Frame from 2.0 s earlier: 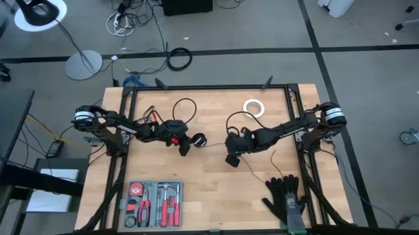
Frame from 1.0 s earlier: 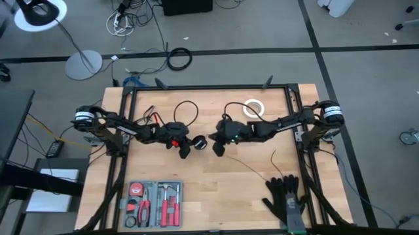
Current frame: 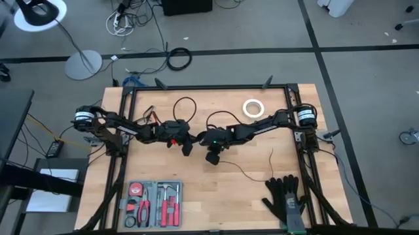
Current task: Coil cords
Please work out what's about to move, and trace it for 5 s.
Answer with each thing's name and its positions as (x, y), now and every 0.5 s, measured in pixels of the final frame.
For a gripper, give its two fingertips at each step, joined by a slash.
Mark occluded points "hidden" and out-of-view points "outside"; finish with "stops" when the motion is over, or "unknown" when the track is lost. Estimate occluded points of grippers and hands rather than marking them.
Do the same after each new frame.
robot's left gripper: (200, 139)/(200, 139) (198, 140)/(198, 140) (196, 142)/(196, 142) (195, 142)/(195, 142) (196, 140)/(196, 140) (196, 140)/(196, 140) (195, 135)/(195, 135) (194, 133)/(194, 133) (196, 139)/(196, 139) (194, 145)/(194, 145) (199, 137)/(199, 137)
robot's right gripper: (209, 150)/(209, 150) (211, 151)/(211, 150) (211, 153)/(212, 149) (217, 154)/(220, 147) (240, 143)/(244, 139) (217, 152)/(219, 146) (215, 161)/(216, 155) (205, 168)/(205, 162) (220, 160)/(220, 159) (217, 148)/(217, 148) (201, 145)/(201, 145)

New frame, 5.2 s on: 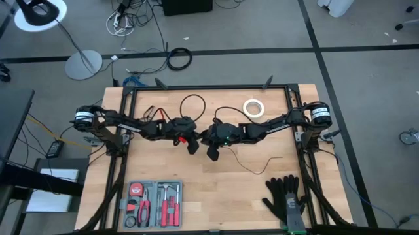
black wire spool: (206, 138) (204, 138) (208, 136) (209, 134) (208, 130) (209, 130) (207, 134) (201, 140) (199, 143) stops
robot's left gripper: (203, 136)/(203, 136) (200, 139)/(200, 139) (204, 136)/(204, 136) (205, 134)/(205, 134) (204, 132)/(204, 132) (205, 131)/(205, 131) (204, 134)/(204, 134) (196, 141)/(196, 141) (194, 143)/(194, 143) (196, 145)/(196, 145) (198, 144)/(198, 144)
robot's right gripper: (201, 143)/(202, 142) (201, 141)/(201, 141) (202, 147)/(202, 146) (211, 151)/(212, 149) (212, 151)/(213, 149) (211, 146)/(211, 146) (218, 148)/(219, 148) (219, 155)/(221, 151) (213, 151)/(215, 147) (206, 146)/(207, 142) (206, 146)/(206, 146)

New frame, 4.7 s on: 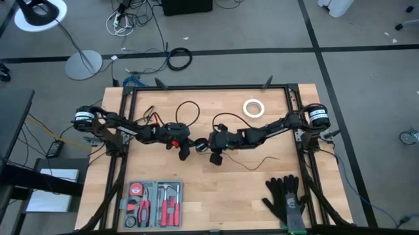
thin dark wire: (237, 159) (237, 159) (238, 159) (238, 160) (239, 160) (239, 159) (239, 159) (239, 159) (237, 158) (231, 155) (225, 152)
robot's right gripper: (205, 146)/(206, 143) (207, 147)/(207, 147) (207, 147)/(207, 147) (208, 147)/(208, 147) (208, 147)/(208, 146) (215, 146)/(216, 143) (220, 157)/(221, 154) (215, 154)/(215, 154) (220, 154)/(220, 153) (225, 155)/(226, 155) (209, 152)/(209, 152)

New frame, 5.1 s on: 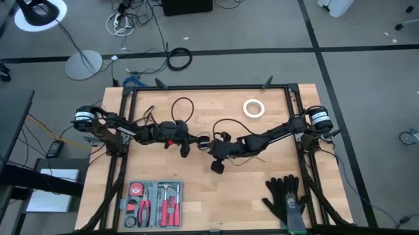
black wire spool: (204, 142) (204, 141) (204, 142) (204, 144) (202, 145) (203, 142) (204, 140) (204, 139) (200, 138) (197, 136) (196, 136)
robot's left gripper: (199, 140)/(199, 140) (199, 138)/(199, 138) (199, 139)/(199, 139) (200, 141)/(200, 141) (197, 142)/(197, 142) (198, 140)/(198, 140) (199, 137)/(199, 137) (200, 136)/(200, 136) (196, 133)/(196, 133) (191, 134)/(191, 134) (191, 134)/(191, 134)
robot's right gripper: (209, 153)/(209, 153) (209, 152)/(209, 152) (211, 151)/(211, 151) (218, 148)/(218, 148) (213, 141)/(213, 141) (199, 139)/(199, 139) (198, 149)/(198, 149) (211, 153)/(211, 153) (216, 161)/(216, 161) stops

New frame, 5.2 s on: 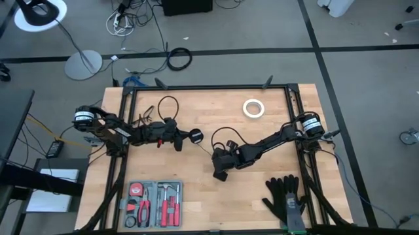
thin dark wire: (223, 156) (223, 156) (223, 156) (223, 156) (223, 156) (223, 157) (223, 157) (223, 156) (222, 153) (222, 148) (220, 143)
robot's right gripper: (217, 161)/(218, 159) (217, 160)/(218, 157) (223, 150)/(224, 147) (235, 136)/(236, 134) (219, 156)/(220, 153) (226, 169)/(226, 166) (228, 172)/(228, 169) (224, 165)/(224, 164) (225, 172)/(226, 166) (228, 173)/(229, 170) (219, 153)/(219, 153)

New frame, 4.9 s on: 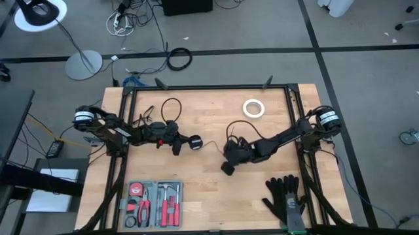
thin dark wire: (221, 145) (213, 138) (209, 139) (208, 138) (215, 139) (218, 139) stops
robot's right gripper: (223, 155)/(224, 155) (205, 142)/(205, 142) (192, 144)/(192, 144) (196, 152)/(196, 152) (210, 151)/(210, 151) (216, 146)/(216, 146) (215, 150)/(217, 146) (235, 133)/(238, 129) (225, 150)/(227, 145) (228, 146)/(228, 141) (225, 150)/(224, 147)

